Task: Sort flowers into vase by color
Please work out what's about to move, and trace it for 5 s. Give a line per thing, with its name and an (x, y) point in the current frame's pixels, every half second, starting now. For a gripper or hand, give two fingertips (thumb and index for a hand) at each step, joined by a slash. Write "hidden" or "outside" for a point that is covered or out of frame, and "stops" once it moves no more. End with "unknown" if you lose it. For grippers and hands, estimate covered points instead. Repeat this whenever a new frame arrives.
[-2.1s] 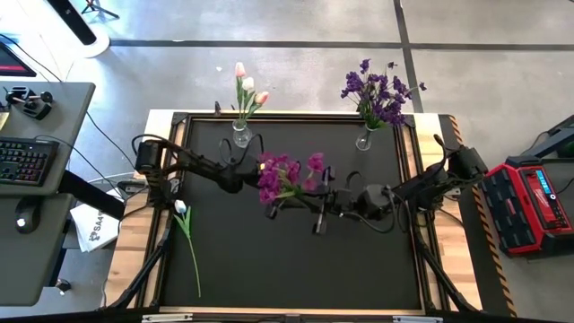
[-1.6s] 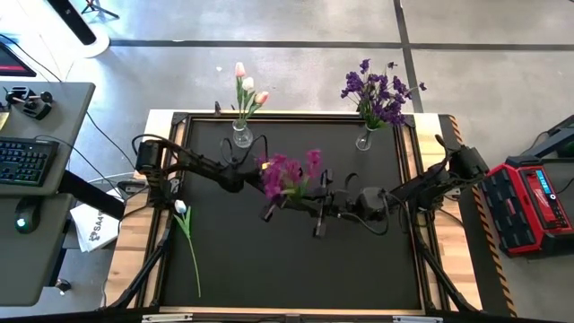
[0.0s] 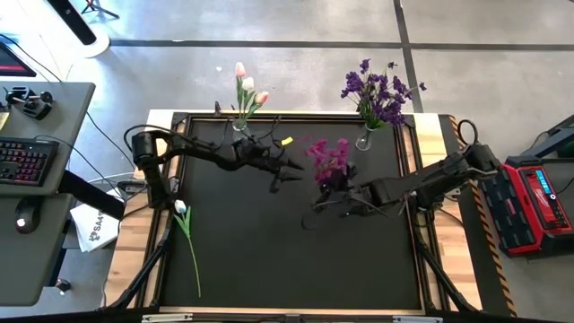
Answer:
magenta flower sprig: (329, 162) (387, 117) (384, 91) (384, 96) (384, 100) (383, 99) (383, 99) (383, 99) stops
left gripper: (305, 170)/(303, 179) (296, 169)/(294, 179) (299, 173)/(297, 183) (300, 175)/(298, 185) (301, 177)/(299, 187) (301, 180)/(299, 190) stops
right gripper: (321, 187)/(324, 184) (368, 144)/(370, 141) (369, 119)/(371, 117) (369, 122)/(372, 120) (369, 125)/(372, 122) (369, 124)/(371, 121) (368, 123)/(371, 120) (364, 123)/(370, 116) (362, 122)/(370, 113) (363, 120)/(371, 110) (365, 115)/(373, 105)

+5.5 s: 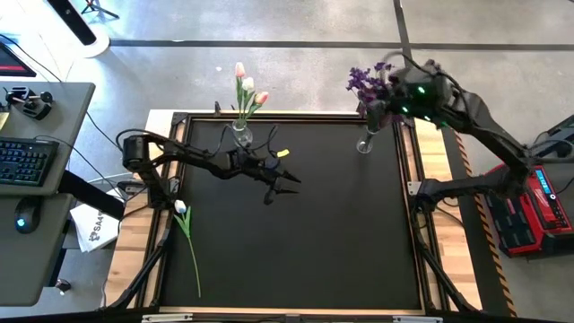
white tulip: (187, 238) (187, 238) (187, 238) (187, 238) (187, 238) (187, 238) (188, 238) (190, 238) (202, 231) (235, 191) (227, 138)
left gripper: (302, 182)/(300, 192) (298, 177)/(296, 188) (285, 182)/(281, 192) (258, 203)/(251, 210) (231, 224)/(221, 229) (205, 239)/(191, 241) (195, 239)/(184, 238) (194, 235)/(189, 235) (205, 227)/(201, 227) (236, 195)/(234, 197) (230, 141)/(230, 143)
right gripper: (367, 111)/(375, 100) (362, 105)/(372, 95) (352, 111)/(361, 102) (332, 138)/(339, 129) (312, 165)/(317, 156) (304, 179)/(308, 170) (305, 186)/(309, 177) (306, 189)/(308, 181) (310, 189)/(312, 181) (331, 186)/(332, 178) (338, 164)/(340, 156)

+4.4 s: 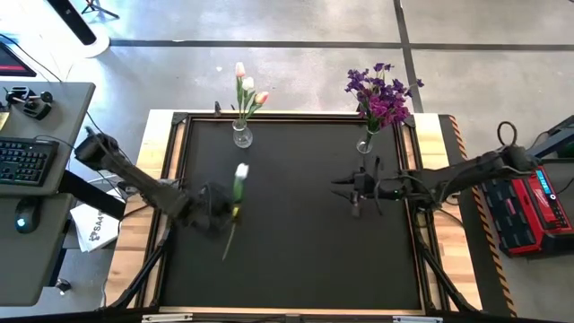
white tulip: (237, 202) (229, 148) (221, 95) (218, 93) (222, 96) (228, 100) (235, 106) (243, 112) (244, 122) stops
left gripper: (238, 205)/(235, 207) (231, 152)/(230, 154) (224, 98)/(226, 100) (222, 92)/(223, 95) (225, 97)/(227, 100) (229, 104)/(231, 106) (234, 112)/(236, 114) (239, 120)/(241, 122) (243, 132)/(246, 137) (252, 142)/(255, 144) (257, 144)/(259, 147)
right gripper: (330, 190)/(331, 182) (336, 169)/(339, 161) (343, 147)/(346, 139) (335, 142)/(340, 134) (332, 146)/(336, 138) (334, 149)/(338, 141) (340, 152)/(343, 144) (346, 156)/(349, 147) (366, 164)/(367, 160) (369, 174)/(370, 172) (368, 197)/(369, 195)

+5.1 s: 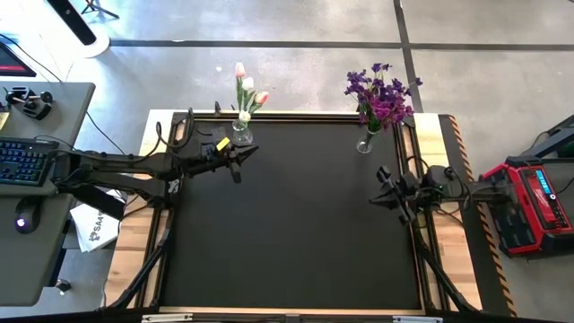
left gripper: (257, 144)/(259, 147) (252, 154)/(254, 157) (246, 163)/(247, 166) (234, 170)/(235, 173) (228, 178)/(228, 181) (227, 180)/(227, 183) stops

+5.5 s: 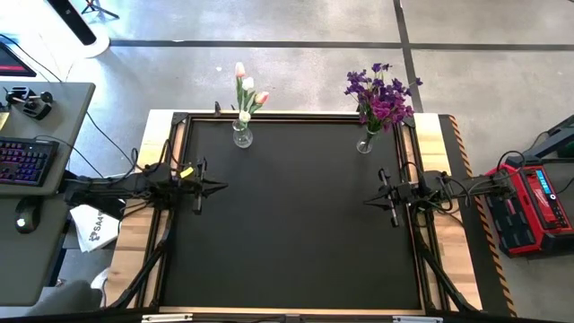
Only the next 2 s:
human hand: outside outside (3, 223)/(16, 221) (3, 218)/(19, 202) (3, 219)/(21, 202)

